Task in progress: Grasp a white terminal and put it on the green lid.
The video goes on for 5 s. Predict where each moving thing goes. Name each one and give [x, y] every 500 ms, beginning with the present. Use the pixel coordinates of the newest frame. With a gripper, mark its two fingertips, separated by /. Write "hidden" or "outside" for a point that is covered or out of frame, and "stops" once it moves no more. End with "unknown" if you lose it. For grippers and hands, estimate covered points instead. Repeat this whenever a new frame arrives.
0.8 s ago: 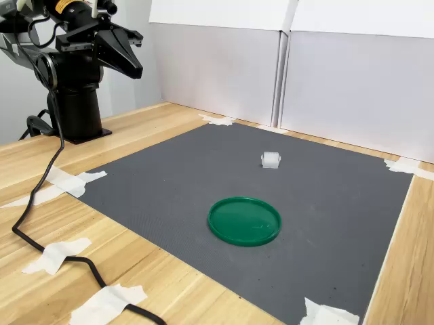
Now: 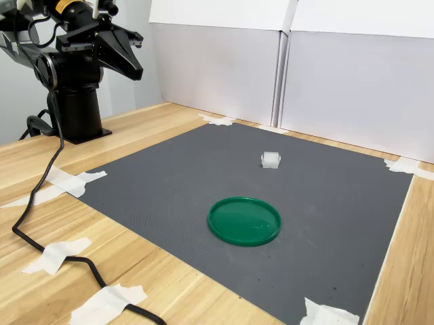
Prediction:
black robot gripper: [137, 77]/[140, 74] [159, 52]/[160, 50] [180, 27]/[180, 26] [236, 23]/[227, 25] [270, 61]/[256, 57] [262, 127]/[249, 114] [269, 148]/[255, 133] [272, 147]/[259, 131] [277, 150]/[263, 133] [279, 159]/[264, 142] [277, 167]/[262, 150]

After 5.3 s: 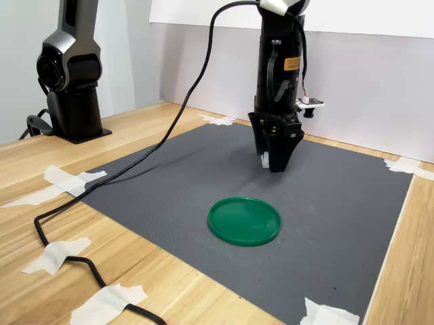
white terminal: [271, 160] [272, 152] [277, 116] [257, 114] [245, 169] [237, 199] [234, 206] stops
black robot gripper: [277, 171]/[262, 154] [273, 159]/[268, 153] [278, 122]/[272, 118] [257, 122]/[253, 117] [244, 178]/[242, 171] [237, 209]/[235, 200] [246, 192]/[241, 180] [262, 152]/[252, 139] outside outside [158, 50]/[161, 47]

